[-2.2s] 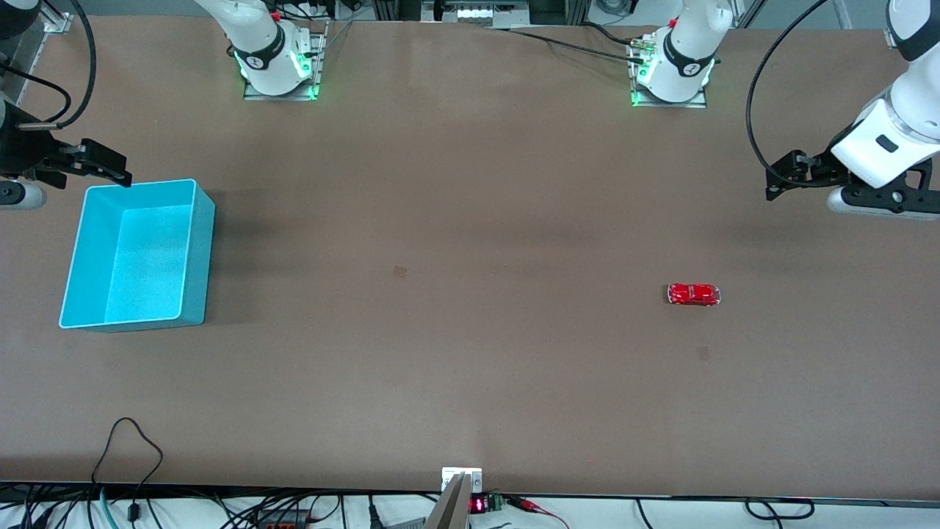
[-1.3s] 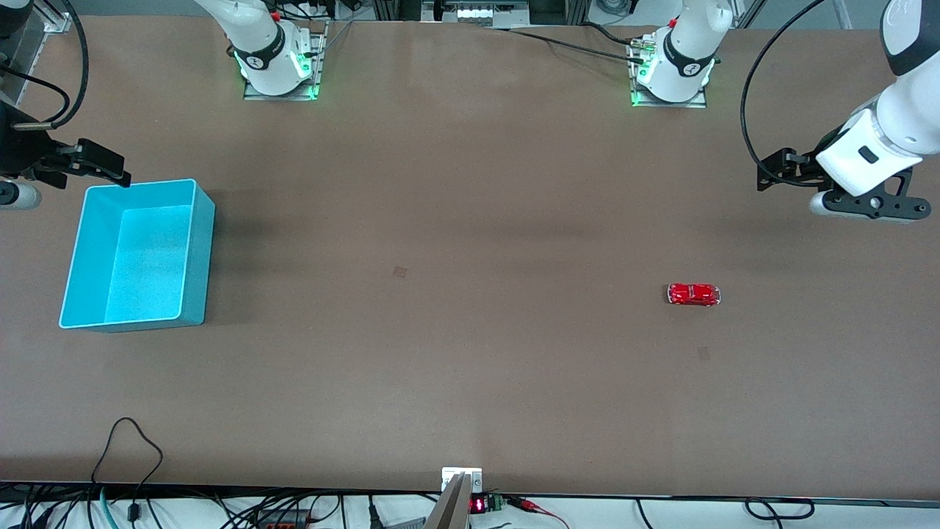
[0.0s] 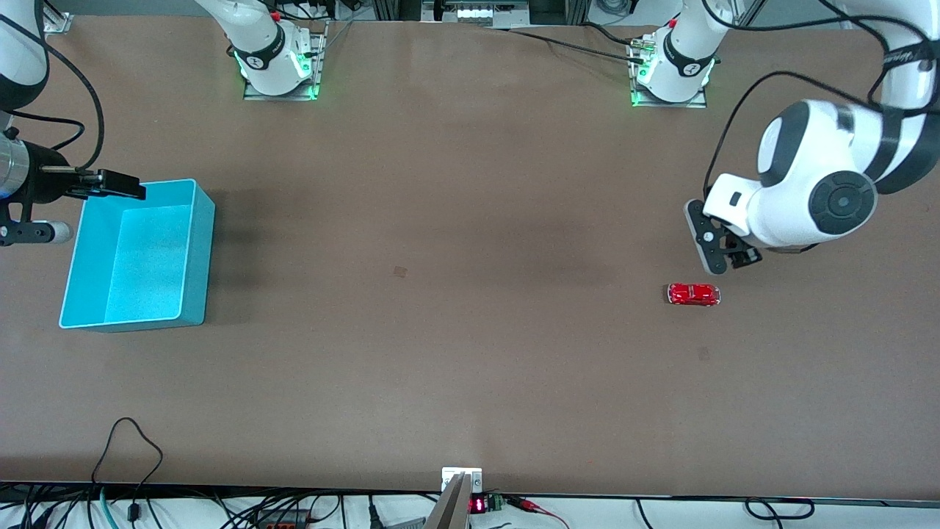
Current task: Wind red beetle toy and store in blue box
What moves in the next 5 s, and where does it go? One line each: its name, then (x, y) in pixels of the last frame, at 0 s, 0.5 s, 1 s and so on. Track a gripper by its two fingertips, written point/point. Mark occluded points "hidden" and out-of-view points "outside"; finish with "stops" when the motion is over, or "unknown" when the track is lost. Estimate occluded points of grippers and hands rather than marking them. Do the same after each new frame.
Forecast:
red beetle toy car: (693, 294) (693, 294) (693, 294) (706, 295) (729, 296) (752, 298) (739, 298) (707, 296) (535, 284) (363, 271) (280, 264)
robot's left gripper: (706, 207)/(722, 249) (704, 256)/(709, 294) (700, 270)/(706, 305) (696, 284)/(699, 301) (701, 285)/(703, 301) (751, 289)/(755, 305) (764, 289)/(768, 306) (772, 279)/(779, 317) (800, 269)/(809, 311) (804, 238)/(825, 282) (793, 208)/(825, 247)

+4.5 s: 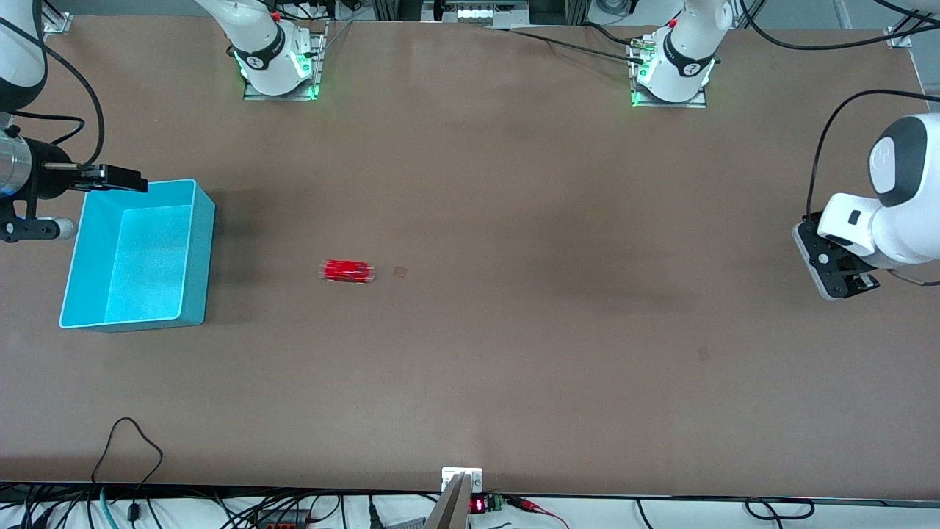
red beetle toy car: (348, 270) (274, 263) (241, 260) (241, 260) (241, 260) (241, 260) (241, 260) (242, 262) (239, 267) (211, 270) (162, 262)
robot's left gripper: (803, 236)/(825, 279) (793, 206)/(826, 245) (767, 204)/(810, 232) (734, 201)/(787, 213) (759, 206)/(817, 203) (750, 197)/(805, 195) (742, 195)/(795, 194) (739, 192)/(793, 192) stops
robot's right gripper: (91, 186)/(143, 186) (92, 186)/(144, 186) (100, 188)/(152, 187) (148, 214)/(195, 210) (188, 243)/(222, 217) (205, 274)/(220, 236) (230, 275)/(237, 239) (242, 274)/(246, 250) (241, 278)/(245, 261) (205, 279)/(218, 263) (149, 271)/(170, 262)

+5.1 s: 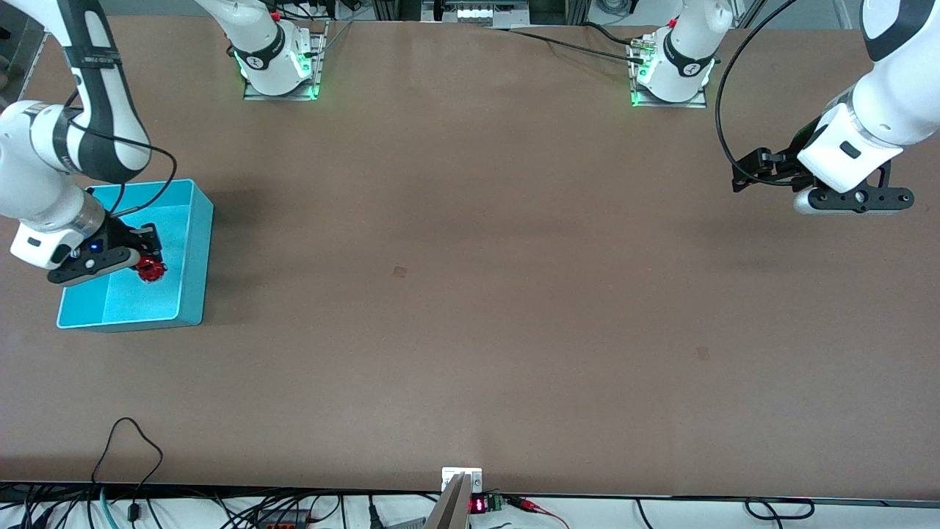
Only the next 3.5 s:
red beetle toy car: (148, 257) (148, 240) (160, 229) (163, 225) stops
robot's right gripper: (136, 266)/(157, 258) (135, 245)/(154, 244) (147, 234)/(165, 234) (150, 231)/(167, 231) (144, 233)/(167, 232) (105, 243)/(147, 241) (53, 231)/(105, 222) (45, 197)/(104, 191)

